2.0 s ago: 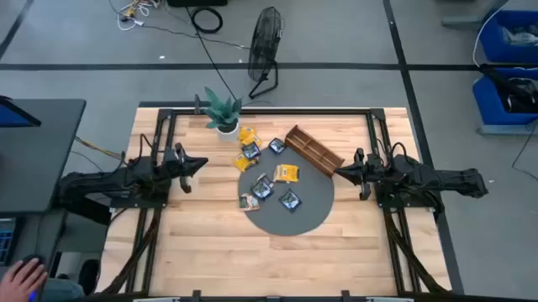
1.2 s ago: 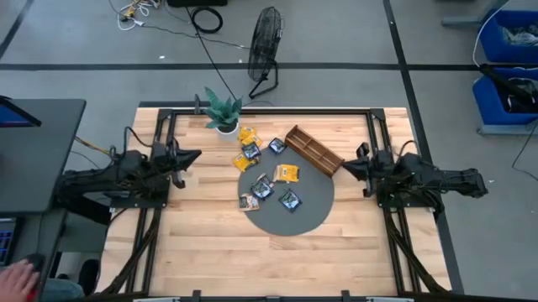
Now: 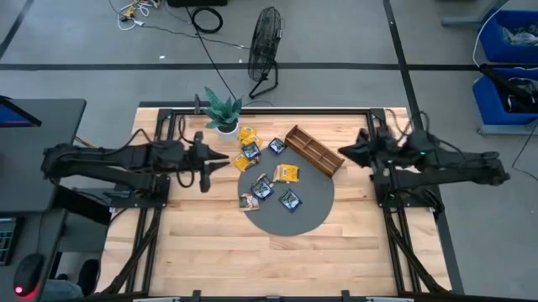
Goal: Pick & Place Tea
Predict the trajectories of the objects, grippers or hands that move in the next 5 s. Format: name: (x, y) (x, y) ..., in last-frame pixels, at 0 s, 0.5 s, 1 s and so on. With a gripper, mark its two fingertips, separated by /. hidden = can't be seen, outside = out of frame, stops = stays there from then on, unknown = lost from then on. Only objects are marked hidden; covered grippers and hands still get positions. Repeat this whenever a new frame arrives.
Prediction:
dark blue tea packet: (290, 200) (290, 200) (290, 200) (290, 200) (290, 200) (289, 201) (281, 185) (270, 157) (258, 129) stops
robot's left gripper: (230, 157)/(231, 163) (230, 156)/(233, 169) (229, 158)/(232, 169) (229, 158)/(232, 169) (229, 158)/(232, 169) (230, 158)/(232, 169) (230, 158)/(232, 169) (234, 145)/(237, 155) (238, 127)/(241, 135) (250, 125)/(253, 133) (252, 126)/(254, 130)
robot's right gripper: (335, 152)/(335, 151) (301, 180)/(302, 170) (296, 205)/(297, 192) (291, 206)/(294, 194) (293, 206)/(296, 194) (293, 206)/(294, 198) (294, 202)/(294, 201) (278, 163)/(279, 162) (264, 133)/(264, 132) stops

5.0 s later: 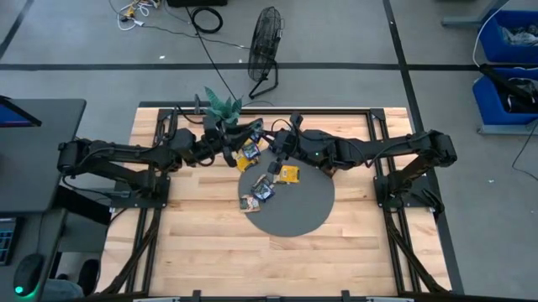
dark blue tea packet: (257, 130) (257, 132) (258, 152) (257, 159) (257, 162) (257, 163) (257, 164) (279, 150) (301, 137) (310, 139) (317, 145)
robot's left gripper: (252, 126)/(254, 130) (253, 129)/(253, 129) (257, 155)/(257, 155) (256, 159)/(256, 159) (256, 160)/(256, 160) (256, 161)/(256, 161) (256, 161)/(256, 161) (255, 158)/(255, 162) stops
robot's right gripper: (260, 134)/(260, 133) (261, 137)/(264, 132) (275, 138)/(277, 124) (262, 164)/(261, 155) (255, 161)/(255, 151) (259, 163)/(258, 153) (258, 159)/(258, 159) (270, 154)/(270, 154) (303, 129)/(303, 129) (318, 141)/(318, 141) (319, 141)/(319, 141)

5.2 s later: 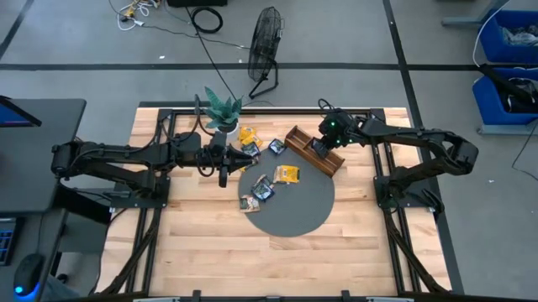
robot's left gripper: (252, 157)/(253, 161) (250, 161)/(251, 164) (236, 177)/(239, 185) (236, 191)/(243, 199) (235, 196)/(245, 201) (240, 204)/(250, 207) (242, 204)/(252, 206) (240, 203)/(247, 204) (244, 205)/(248, 205) stops
robot's right gripper: (319, 142)/(320, 141) (316, 140)/(322, 135) (307, 127)/(313, 120) (299, 149)/(304, 141) (291, 161)/(295, 153) (287, 167)/(291, 159) stops

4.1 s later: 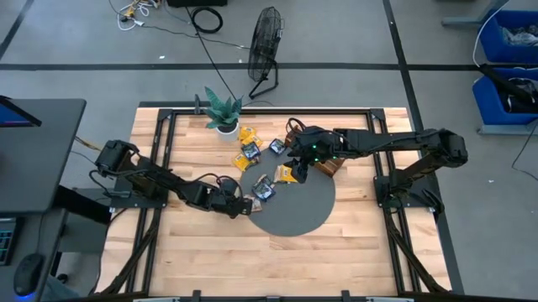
beige and brown tea packet: (251, 203) (253, 200) (254, 198) (256, 195) (256, 188) (256, 181) (256, 175) (257, 172) (259, 168) (259, 165) (258, 159)
robot's left gripper: (244, 205)/(248, 206) (246, 205)/(246, 205) (247, 204)/(247, 204) (250, 197)/(250, 197) (253, 189)/(253, 189) (248, 177)/(248, 177) (249, 174)/(249, 174) (250, 173)/(250, 173) (252, 166)/(252, 167) (252, 166)/(252, 166) (242, 148)/(243, 153)
robot's right gripper: (284, 165)/(288, 156) (284, 165)/(288, 156) (284, 166)/(287, 157) (279, 175)/(279, 165) (273, 178)/(271, 168) (262, 172)/(261, 163) (259, 176)/(258, 167) (261, 175)/(260, 166) (261, 173)/(262, 165) (263, 169)/(263, 168) (267, 164)/(267, 164)

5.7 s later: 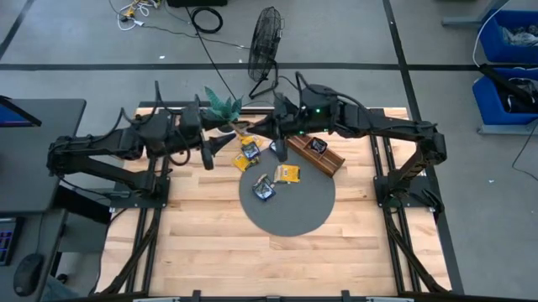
beige and brown tea packet: (240, 128) (240, 125) (243, 129) (244, 133) (241, 136) (242, 137) (243, 141) (250, 147) (252, 149) (252, 150) (254, 145)
robot's left gripper: (232, 119)/(237, 134) (241, 119)/(245, 134) (243, 126)/(244, 128) (242, 136)/(242, 137) (241, 138)/(241, 138) (241, 139)/(241, 140) (241, 143)/(241, 144) (250, 149)/(250, 150) stops
robot's right gripper: (248, 130)/(248, 130) (246, 127)/(246, 127) (247, 128)/(247, 128) (257, 134)/(257, 124) (252, 138)/(253, 127) (247, 142)/(247, 131) (249, 140)/(250, 129) (250, 151)/(251, 141) (251, 149)/(252, 142) (253, 150)/(253, 145) (253, 145)/(253, 145)

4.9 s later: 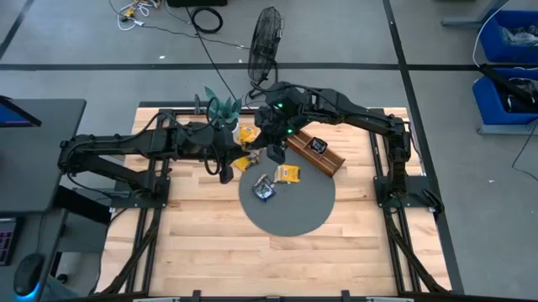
beige and brown tea packet: (252, 150) (263, 127) (288, 124) (299, 134) stops
robot's left gripper: (250, 150)/(250, 153) (244, 147)/(246, 154) (242, 144)/(245, 151) (242, 144)/(245, 150) (244, 143)/(246, 149) (245, 141)/(248, 148) (246, 141)/(248, 148) (246, 141)/(248, 148) (247, 140)/(250, 146) (247, 141)/(249, 148) (244, 158)/(246, 164)
robot's right gripper: (253, 147)/(253, 147) (267, 121)/(267, 121) (288, 121)/(288, 121) (302, 128)/(302, 128) (302, 128)/(302, 128) (301, 127)/(301, 127) (302, 128)/(302, 128) (303, 130)/(303, 130) (301, 130)/(303, 129) (294, 129)/(299, 124) (294, 157)/(296, 149)

